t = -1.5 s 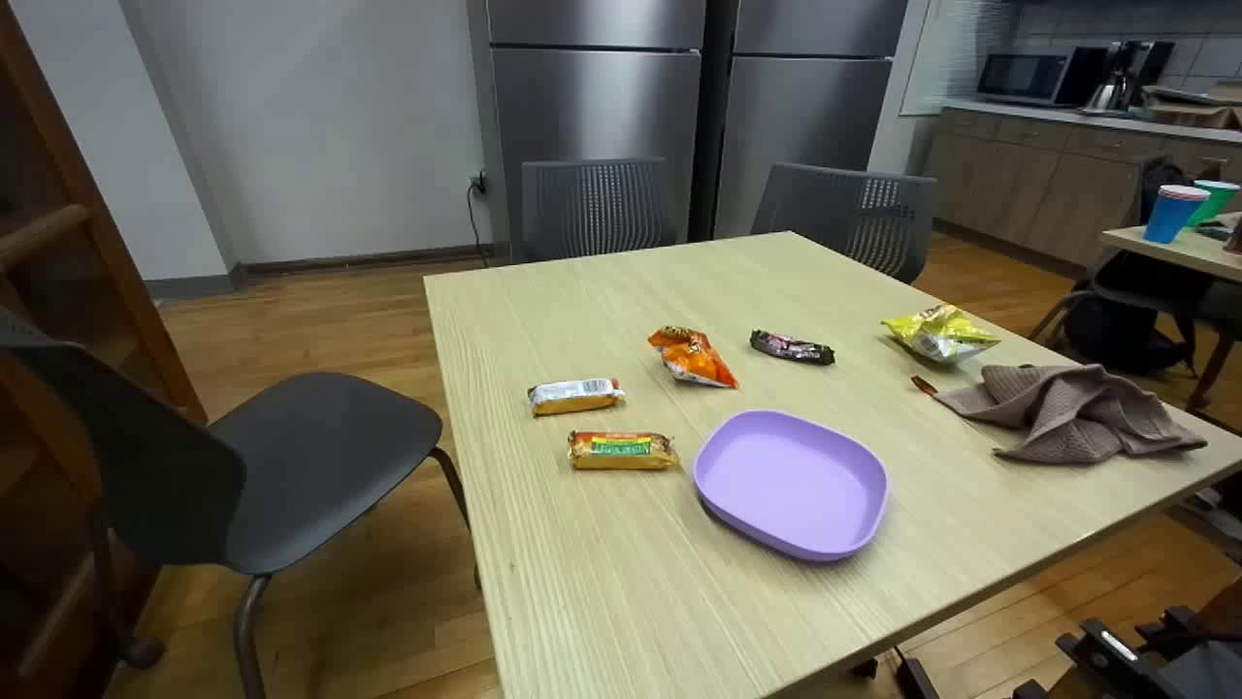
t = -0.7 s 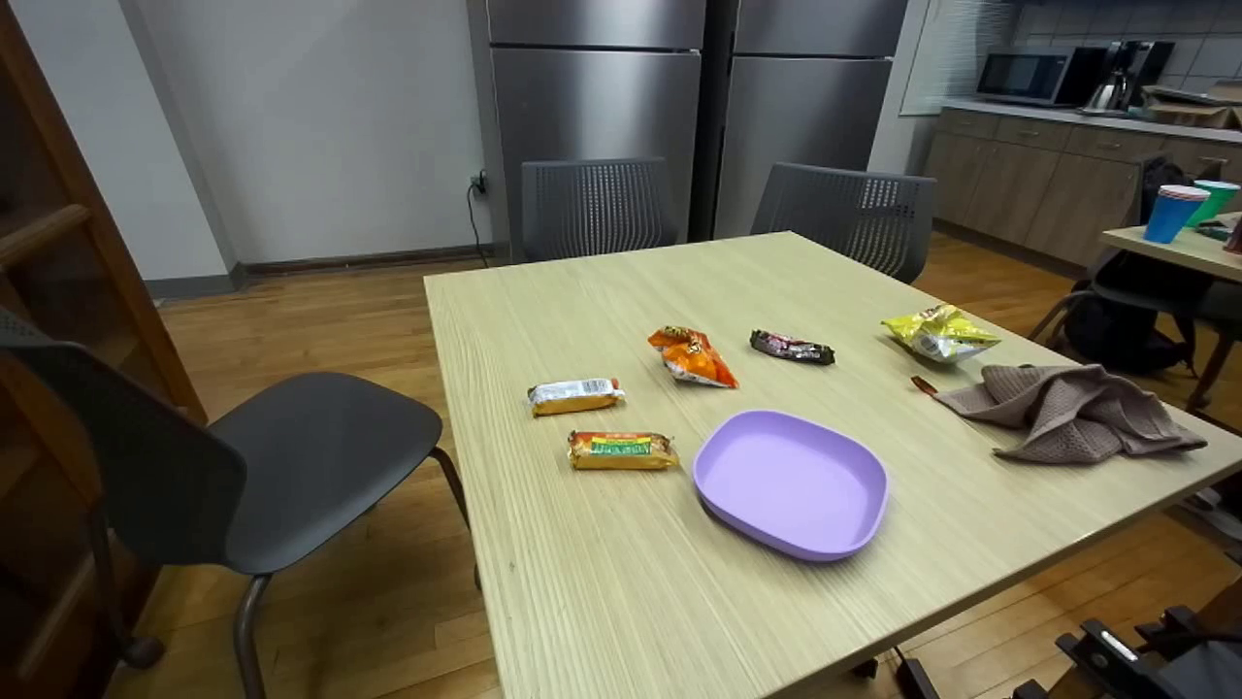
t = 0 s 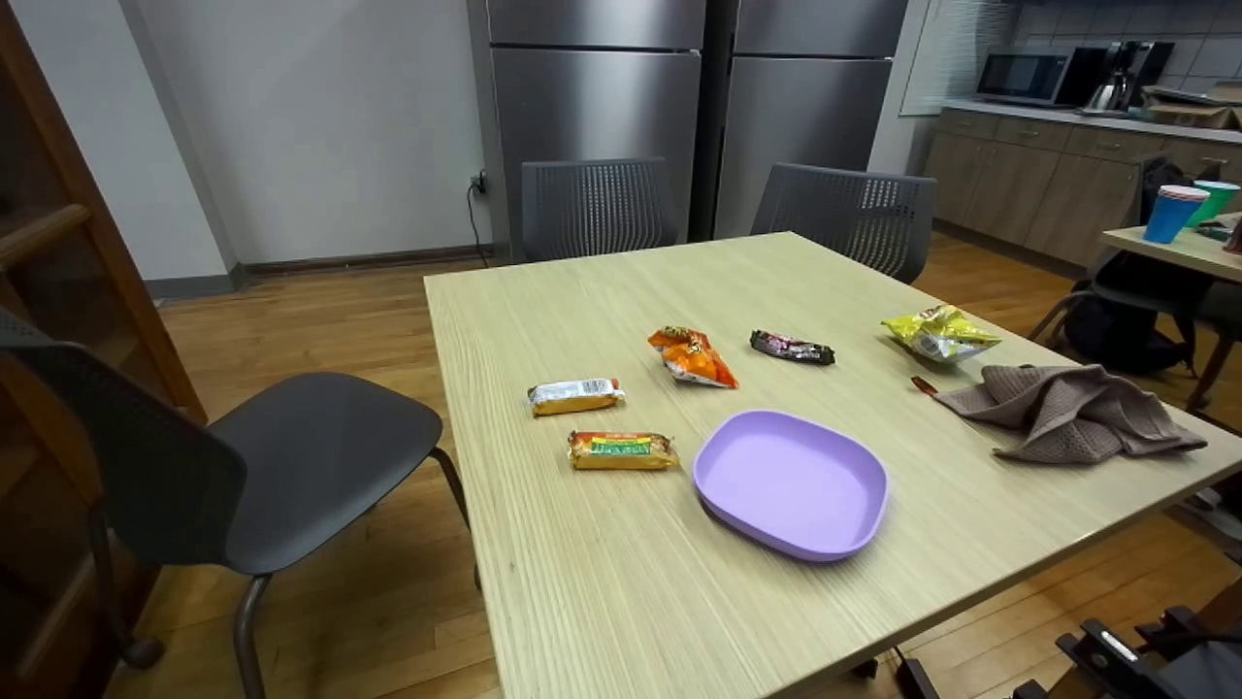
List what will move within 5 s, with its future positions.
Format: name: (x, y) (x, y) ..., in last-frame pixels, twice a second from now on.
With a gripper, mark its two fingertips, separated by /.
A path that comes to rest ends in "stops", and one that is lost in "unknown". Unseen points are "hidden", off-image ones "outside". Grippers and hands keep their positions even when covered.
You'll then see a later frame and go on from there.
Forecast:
gripper: outside (914, 32)/(859, 31) (841, 71)/(771, 67) (782, 113)/(702, 104) (741, 156)/(657, 142) (698, 193)/(615, 176) (669, 229)/(587, 211) (652, 254)/(575, 238) (636, 275)/(562, 259) (626, 309)/(554, 293) (624, 334)/(556, 319)

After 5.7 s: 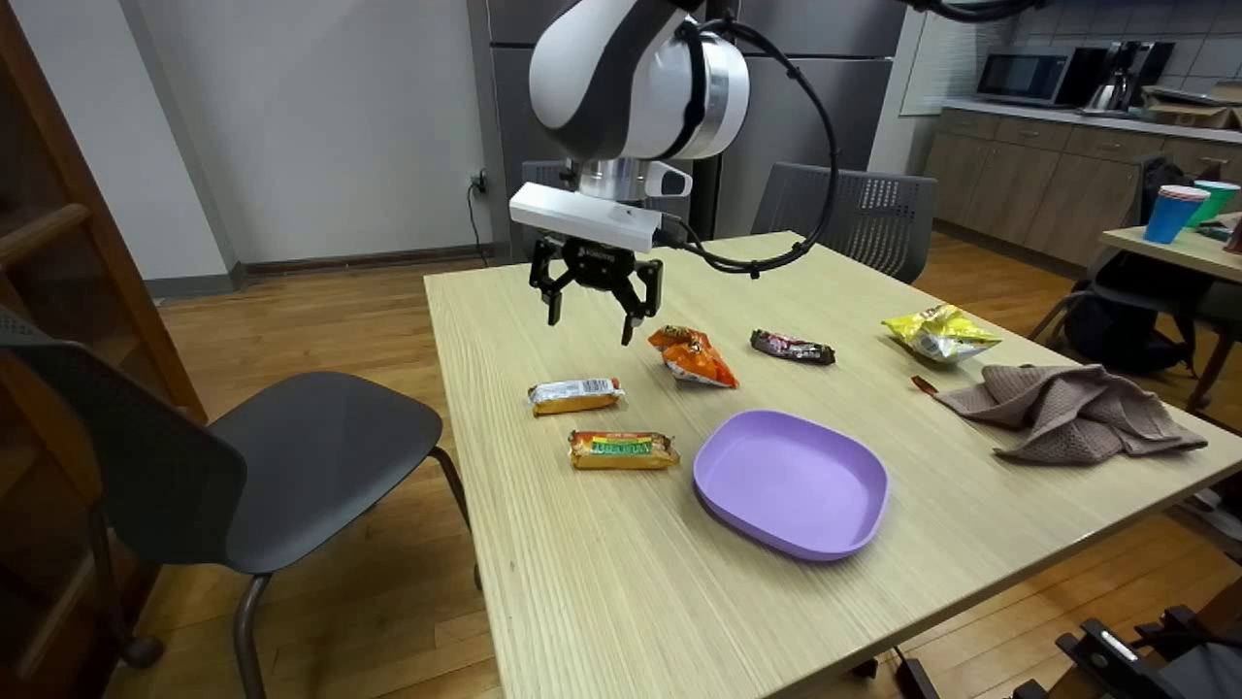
gripper: (624, 340)/(556, 324) (630, 358)/(563, 343) (625, 380)/(561, 363) (612, 386)/(553, 365) (601, 396)/(543, 373) (597, 403)/(541, 380) (596, 403)/(541, 379) (582, 402)/(550, 387) (577, 398)/(552, 387) (572, 388)/(547, 378) (575, 376)/(549, 367)

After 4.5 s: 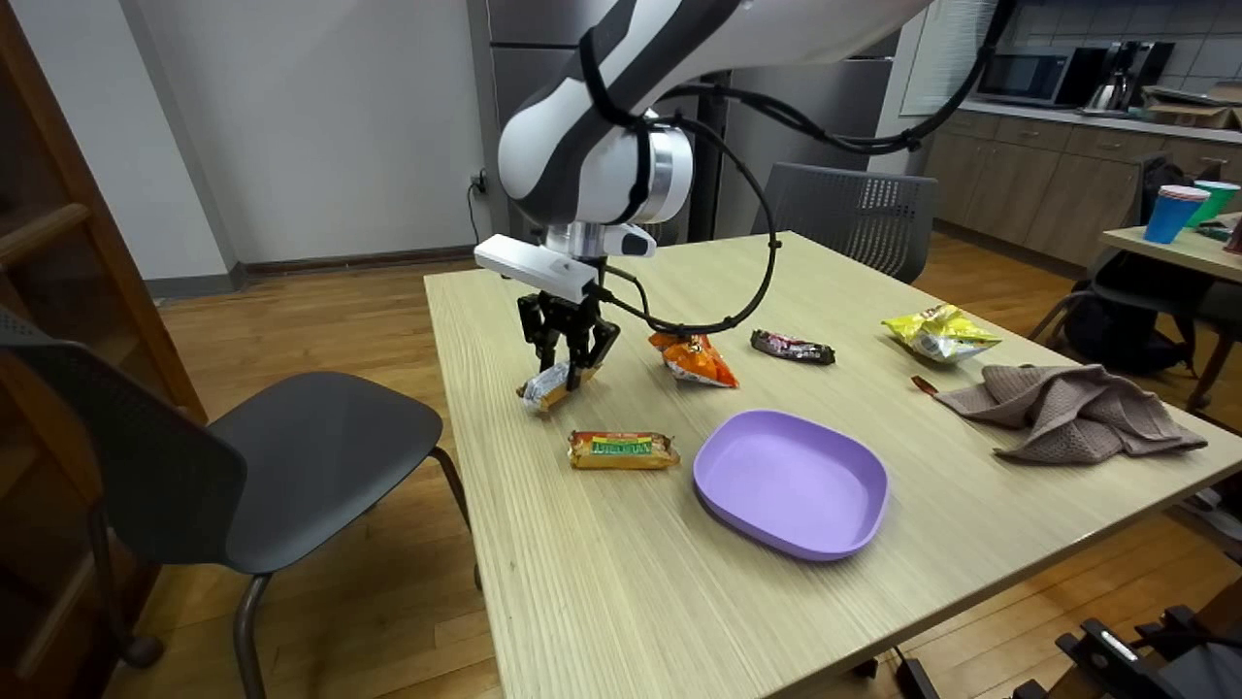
white and gold snack bar: (559, 381) (571, 377) (583, 372) (610, 381) (655, 399) (701, 415) (735, 430) (750, 442) (750, 452) (746, 464) (745, 468)
gripper: (572, 388)/(547, 378) (576, 375)/(550, 367) (590, 373)/(562, 366) (628, 383)/(598, 378) (677, 402)/(646, 395) (727, 420)/(694, 412) (762, 433)/(726, 425) (777, 449)/(741, 440) (771, 456)/(736, 446) (767, 464)/(731, 454) (778, 447)/(703, 428)

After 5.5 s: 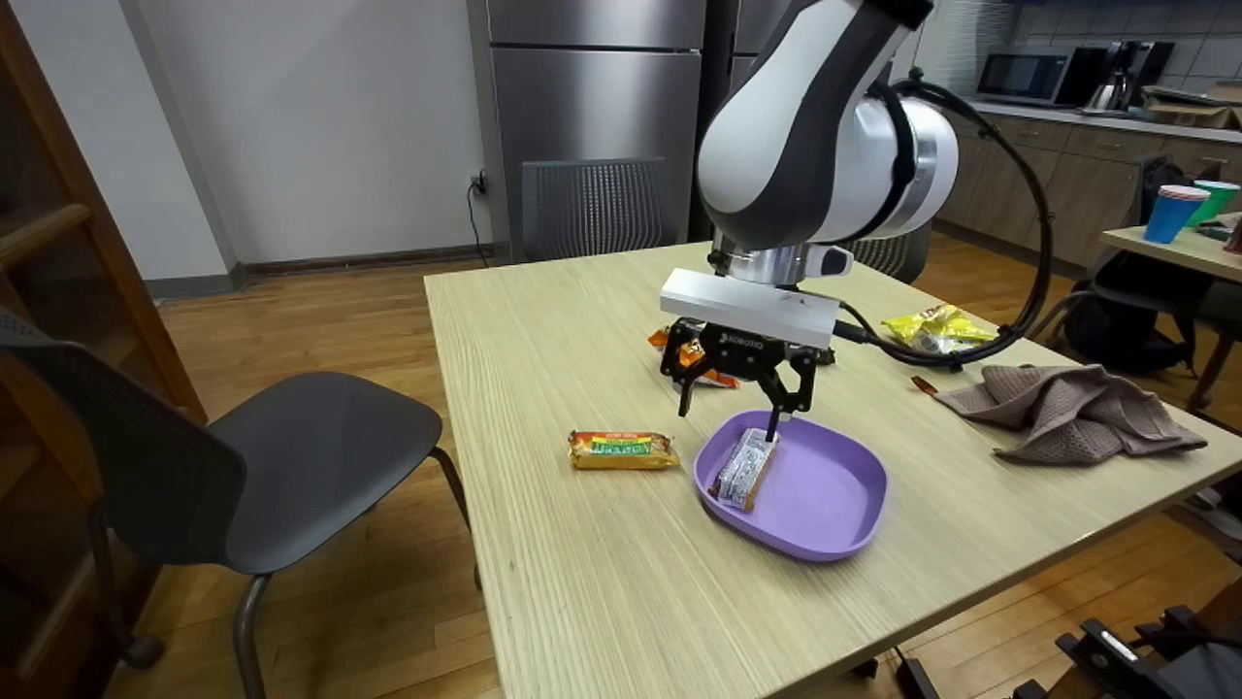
gripper: (766, 434)/(687, 415) (733, 427)/(654, 405) (692, 443)/(617, 415) (669, 454)/(604, 420) (652, 453)/(592, 418) (648, 451)/(589, 415) (645, 448)/(586, 412) (632, 453)/(575, 415) (632, 455)/(576, 416) (640, 455)/(585, 416) (634, 457)/(595, 430)

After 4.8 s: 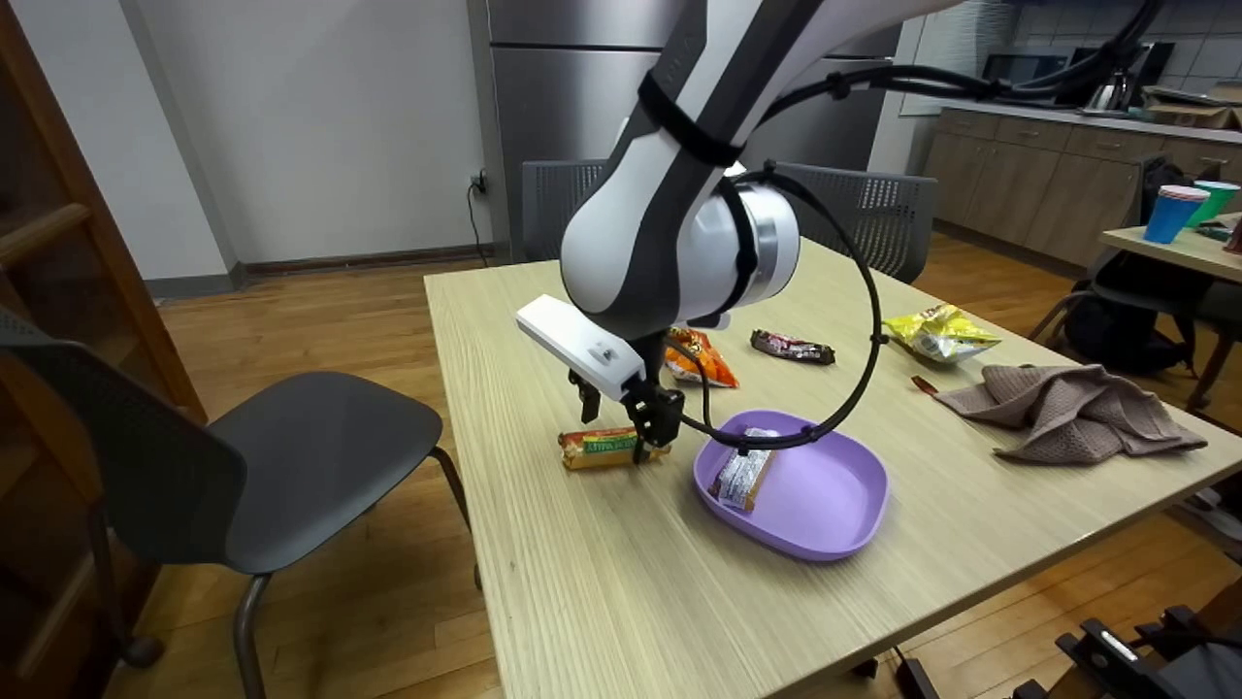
green and gold granola bar: (613, 449) (607, 446) (605, 443) (615, 417) (647, 409) (689, 421) (732, 437) (770, 455) (790, 458) (795, 463) (786, 467)
gripper: (640, 457)/(589, 421) (625, 454)/(601, 437) (624, 449)/(599, 432) (630, 425)/(605, 409) (666, 416)/(638, 402) (709, 421)/(678, 409) (756, 440)/(723, 428) (795, 457)/(760, 445) (819, 465)/(784, 453) (821, 468)/(785, 455) (809, 475)/(773, 464)

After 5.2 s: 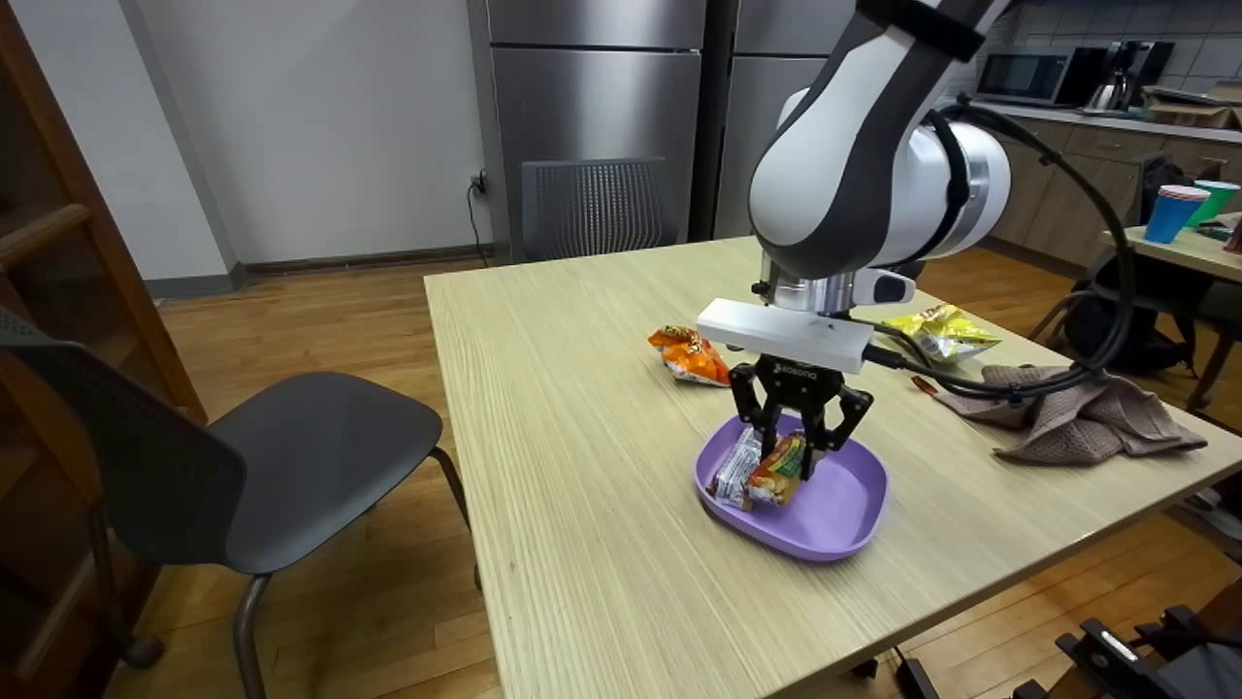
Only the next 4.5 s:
gripper: (805, 474)/(769, 463) (805, 471)/(756, 456) (818, 461)/(738, 437) (811, 442)/(734, 417) (804, 401)/(731, 379) (800, 380)/(727, 362) (800, 381)/(728, 363) (816, 373)/(744, 356) (843, 363)/(771, 352) (851, 350)/(783, 347)

